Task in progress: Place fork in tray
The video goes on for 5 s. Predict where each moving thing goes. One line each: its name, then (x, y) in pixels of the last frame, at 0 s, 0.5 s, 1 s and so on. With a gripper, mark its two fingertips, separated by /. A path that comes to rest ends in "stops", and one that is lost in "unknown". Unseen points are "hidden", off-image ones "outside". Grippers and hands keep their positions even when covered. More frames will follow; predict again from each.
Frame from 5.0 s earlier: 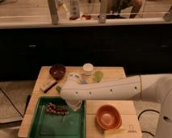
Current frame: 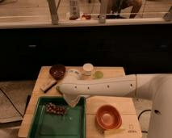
metal fork: (71, 111) (71, 111) (72, 111) (72, 111) (72, 111) (73, 111) (73, 111) (73, 114) (75, 116) stops
robot's right gripper: (72, 107)/(71, 106) (72, 107)/(71, 106) (72, 106)/(71, 106) (72, 106)/(71, 106) (72, 106)/(71, 106) (75, 107)/(70, 105) (80, 109)/(65, 103) (81, 109)/(63, 103) stops

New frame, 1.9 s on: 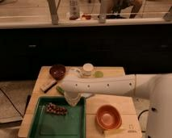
metal fork: (72, 111) (73, 111) (73, 111) (73, 114) (74, 116) stops
robot's right gripper: (72, 106)/(71, 106) (73, 106)/(71, 105) (79, 109)/(66, 104) (81, 109)/(63, 103) stops

